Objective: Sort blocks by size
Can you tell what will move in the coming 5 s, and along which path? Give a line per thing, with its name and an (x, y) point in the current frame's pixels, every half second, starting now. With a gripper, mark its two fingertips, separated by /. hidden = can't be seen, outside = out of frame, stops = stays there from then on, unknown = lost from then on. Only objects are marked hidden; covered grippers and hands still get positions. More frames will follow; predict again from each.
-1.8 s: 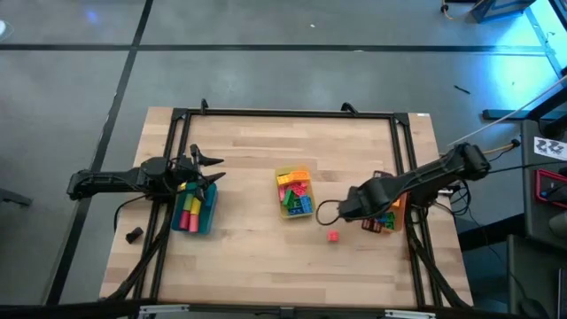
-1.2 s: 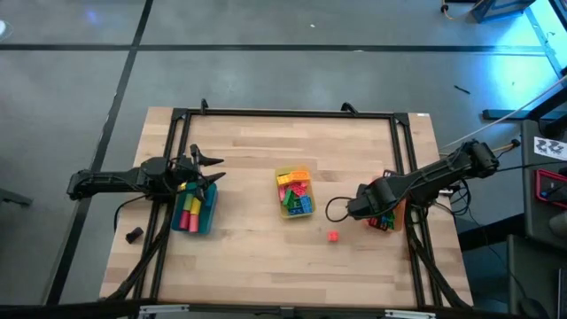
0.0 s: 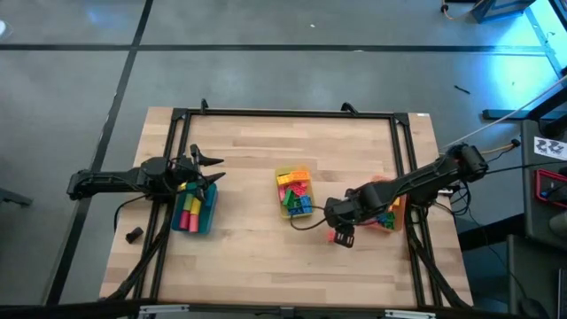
robot's right gripper: (339, 229)/(341, 220) (340, 240)/(340, 230) (337, 239)/(337, 229) (336, 240)/(335, 230) (335, 241)/(335, 231) (335, 241)/(335, 231) (334, 243)/(335, 233) (334, 240)/(336, 230) (339, 238)/(342, 228) (346, 231)/(349, 222) (367, 216)/(371, 207)

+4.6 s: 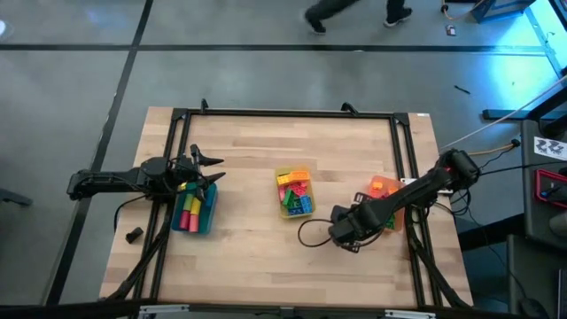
robot's right gripper: (349, 229)/(352, 219) (372, 214)/(377, 205) (381, 213)/(386, 203) (377, 221)/(381, 212) (379, 222)/(385, 209) (366, 214)/(372, 194) (368, 162)/(377, 139) (365, 179)/(369, 156) (367, 186)/(369, 166) (361, 195)/(360, 176) (356, 190)/(354, 172)

